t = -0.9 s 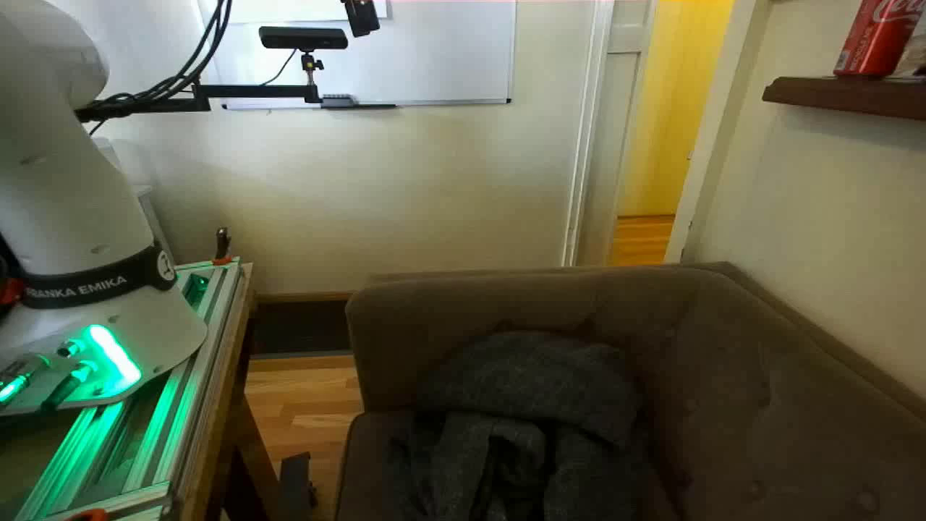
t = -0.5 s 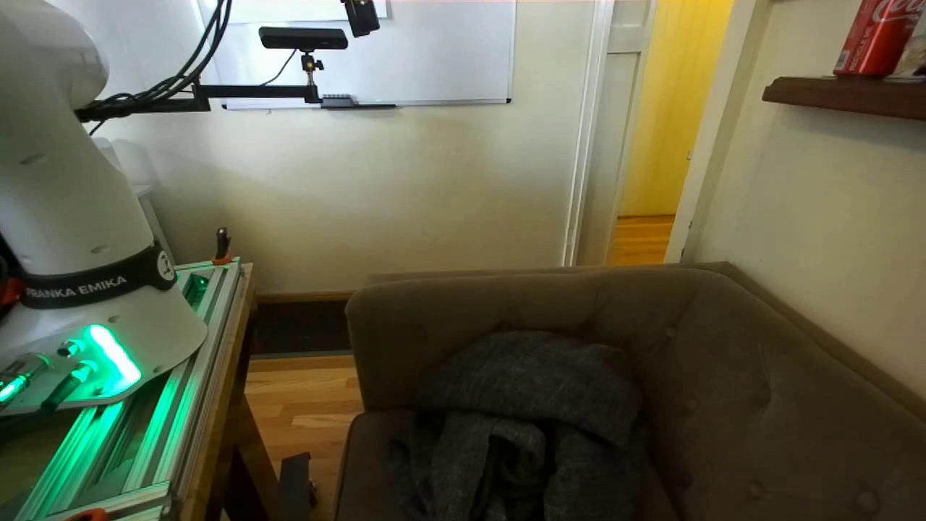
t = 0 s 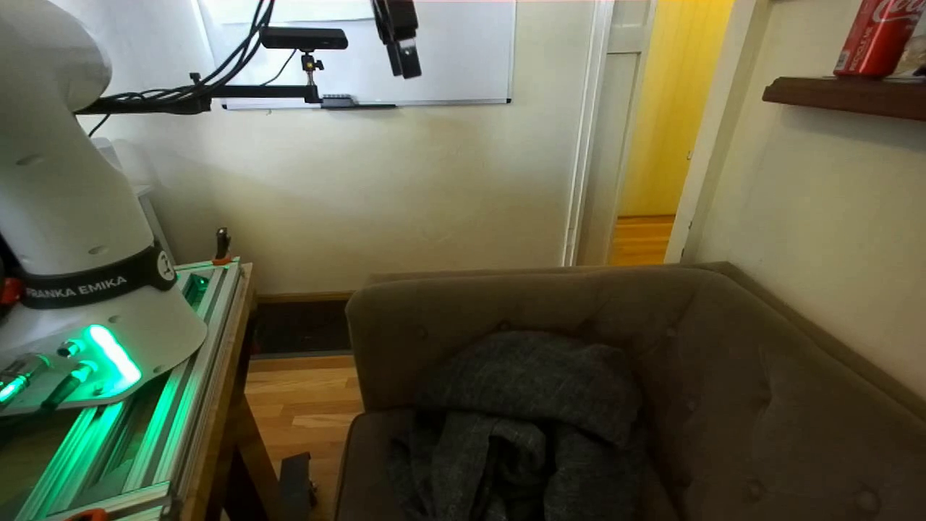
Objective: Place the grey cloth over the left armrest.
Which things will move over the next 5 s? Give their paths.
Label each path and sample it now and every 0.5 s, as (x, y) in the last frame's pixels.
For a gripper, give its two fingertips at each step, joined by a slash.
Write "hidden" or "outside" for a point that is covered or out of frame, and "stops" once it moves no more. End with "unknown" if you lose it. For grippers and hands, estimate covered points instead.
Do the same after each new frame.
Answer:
grey cloth: (521, 437) (521, 437) (521, 437) (521, 437) (521, 437) (521, 437) (521, 437) (522, 434) (527, 426) (534, 403) (537, 341)
gripper: (415, 77)/(405, 76) (489, 180)/(476, 169) (533, 244)/(518, 223) (558, 285)/(546, 256) (577, 324)/(566, 290) (569, 361)/(561, 325) (548, 381)/(544, 353) (537, 369)/(536, 362) (542, 347)/(541, 345) (592, 243)/(591, 241) (584, 121)/(583, 120)

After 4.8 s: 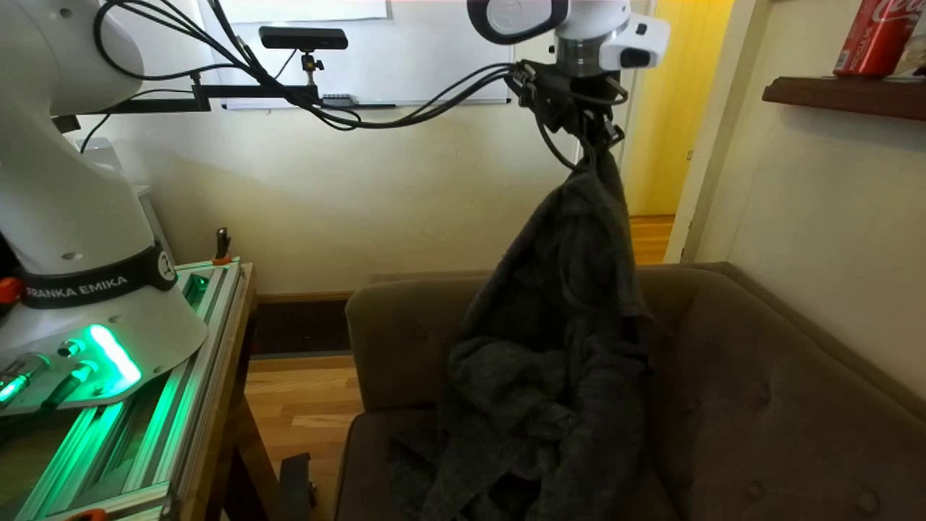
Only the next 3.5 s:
grey cloth: (541, 373) (530, 292) (524, 291) (519, 302) (521, 323) (522, 337) stops
gripper: (593, 167)/(592, 166) (553, 62)/(551, 61) (491, 33)/(489, 33) (477, 112)/(475, 111) (462, 172)/(461, 171) (469, 177)/(455, 171) (554, 130)/(518, 126) (595, 135)/(551, 138)

